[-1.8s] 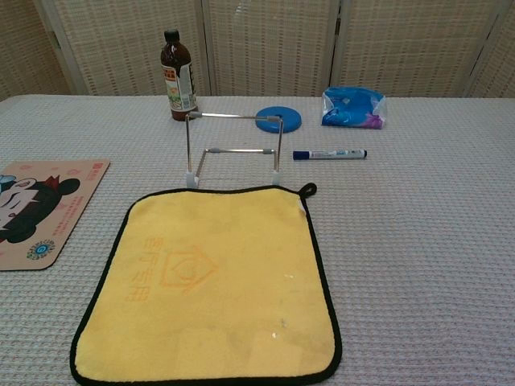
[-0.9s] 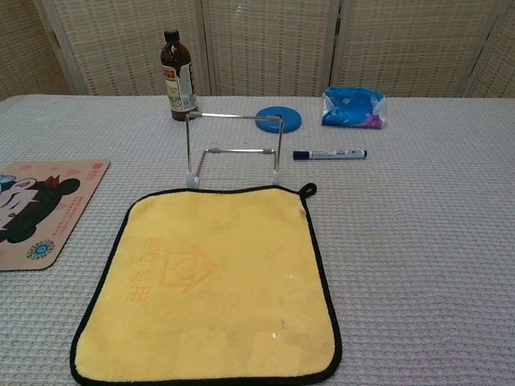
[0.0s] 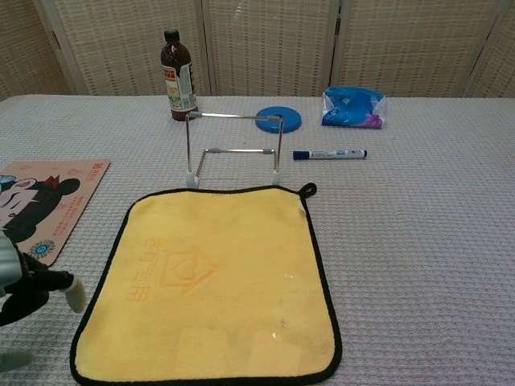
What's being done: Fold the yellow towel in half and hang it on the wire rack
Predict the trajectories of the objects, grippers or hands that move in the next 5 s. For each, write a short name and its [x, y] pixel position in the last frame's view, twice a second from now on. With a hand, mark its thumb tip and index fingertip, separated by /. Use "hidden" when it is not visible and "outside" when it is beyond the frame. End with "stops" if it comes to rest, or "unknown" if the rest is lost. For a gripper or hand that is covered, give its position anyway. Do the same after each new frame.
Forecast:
yellow towel with dark backing: [212, 283] [212, 283] [213, 283] [213, 283] [213, 283] [213, 283] [213, 283] [212, 283] [210, 283] [205, 292] [201, 301]
left hand: [32, 357]/[80, 311] [63, 373]/[105, 331] [79, 366]/[108, 333] [92, 356]/[100, 341] [94, 353]/[101, 337] [95, 351]/[101, 335] [94, 352]/[99, 336] [90, 353]/[95, 337] [85, 350]/[91, 334] [70, 354]/[77, 335] [56, 363]/[58, 344]
right hand: outside outside outside outside outside [365, 353]/[316, 304] [343, 370]/[296, 327] [332, 372]/[297, 340] [316, 357]/[302, 341] [315, 355]/[308, 342] [327, 357]/[318, 342]

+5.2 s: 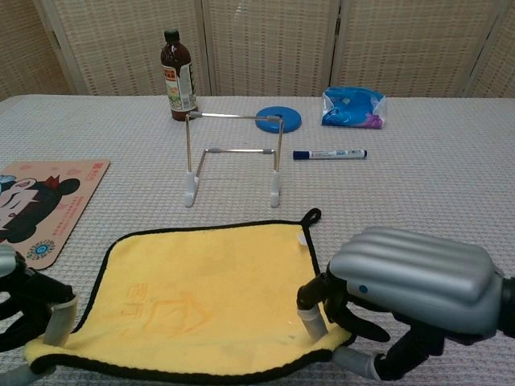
yellow towel with dark backing: [201, 303] [205, 286] [203, 280] [203, 275] [203, 271] [203, 268] [204, 265] stops
left hand: [53, 366]/[51, 347] [91, 294]/[94, 268] [100, 265]/[101, 240] [99, 261]/[120, 221] [92, 258]/[128, 200] [75, 255]/[114, 192] [67, 252]/[107, 189] [61, 248]/[102, 183] [57, 246]/[99, 182] [54, 245]/[95, 181] [50, 246]/[90, 183]
right hand: [332, 355]/[321, 339] [304, 296]/[296, 281] [292, 264]/[286, 249] [288, 251]/[283, 238] [282, 241]/[278, 228] [278, 232]/[273, 221] [277, 223]/[255, 195] [288, 227]/[262, 198] [325, 246]/[303, 224] [324, 253]/[301, 234] [325, 253]/[290, 238]

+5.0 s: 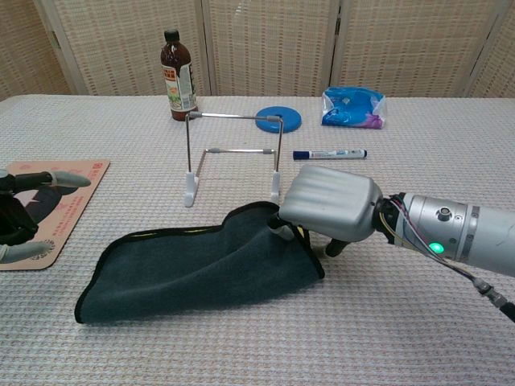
yellow towel with dark backing: [204, 264] [201, 263] [203, 242] [234, 160] [261, 129] [233, 113] [229, 114] [227, 122] [228, 134] [230, 146] [230, 146]
left hand: [50, 246]/[90, 183] [46, 245]/[86, 180] [37, 239]/[81, 173] [30, 242]/[79, 172] [24, 244]/[76, 173] [8, 247]/[60, 175] [0, 251]/[51, 179] [0, 254]/[46, 183] [0, 254]/[44, 184] [0, 245]/[43, 173] [0, 233]/[41, 161]
right hand: [325, 253]/[290, 238] [306, 244]/[278, 231] [287, 197]/[262, 181] [280, 72]/[251, 47] [290, 28]/[266, 0] [259, 23]/[241, 0] [259, 34]/[243, 11] [252, 52]/[236, 30] [246, 63]/[223, 27] [253, 57]/[222, 3] [264, 45]/[241, 0]

